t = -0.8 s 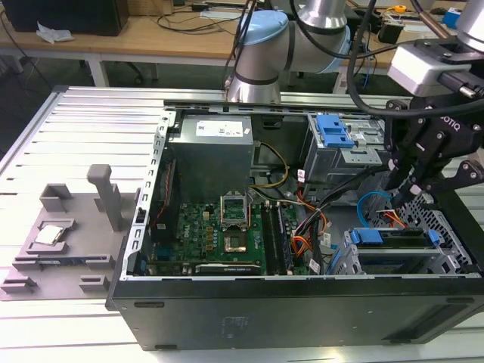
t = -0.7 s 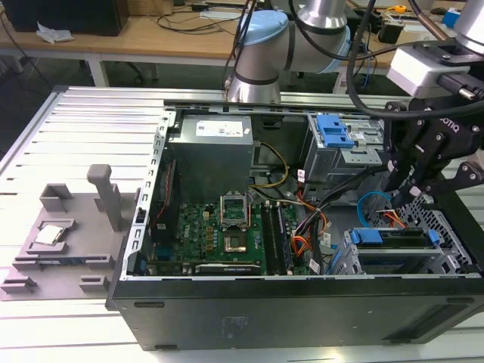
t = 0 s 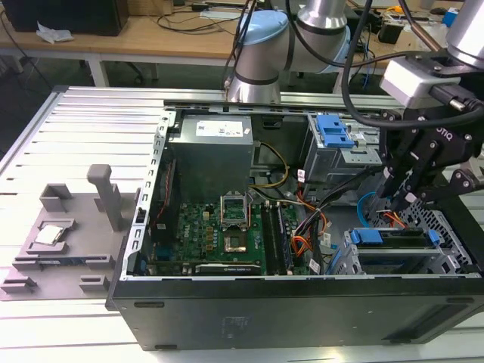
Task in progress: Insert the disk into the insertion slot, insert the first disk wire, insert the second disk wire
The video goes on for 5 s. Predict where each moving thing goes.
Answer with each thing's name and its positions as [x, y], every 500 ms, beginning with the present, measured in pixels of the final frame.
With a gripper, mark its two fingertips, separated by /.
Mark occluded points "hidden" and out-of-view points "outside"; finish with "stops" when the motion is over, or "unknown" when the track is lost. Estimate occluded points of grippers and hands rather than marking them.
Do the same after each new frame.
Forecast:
gripper: [394, 188]/[404, 199] [394, 189]/[404, 199] [397, 192]/[401, 196] [402, 201]/[405, 205] [402, 205]/[406, 208] [400, 205]/[402, 209] [399, 204]/[401, 208] [398, 204]/[400, 208] [398, 205]/[399, 209] [398, 206]/[400, 210] [399, 210]/[401, 213]

